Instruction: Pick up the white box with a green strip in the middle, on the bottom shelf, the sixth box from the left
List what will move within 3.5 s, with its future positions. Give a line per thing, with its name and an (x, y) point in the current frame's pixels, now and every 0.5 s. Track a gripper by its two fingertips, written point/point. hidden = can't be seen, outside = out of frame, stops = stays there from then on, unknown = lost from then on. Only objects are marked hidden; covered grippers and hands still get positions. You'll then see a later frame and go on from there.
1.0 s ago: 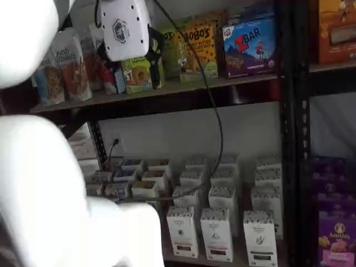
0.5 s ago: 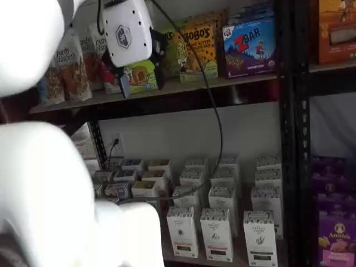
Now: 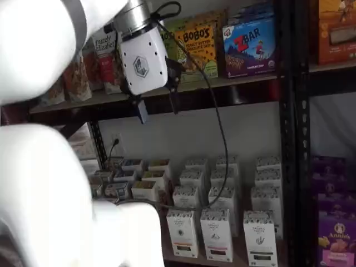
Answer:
gripper: (145, 117)/(175, 109) (158, 138)/(187, 132) (169, 158)/(196, 153) (179, 184)/(205, 180) (187, 209)/(212, 208) (196, 226)/(220, 225) (203, 233)/(226, 232) (214, 230)/(236, 229)

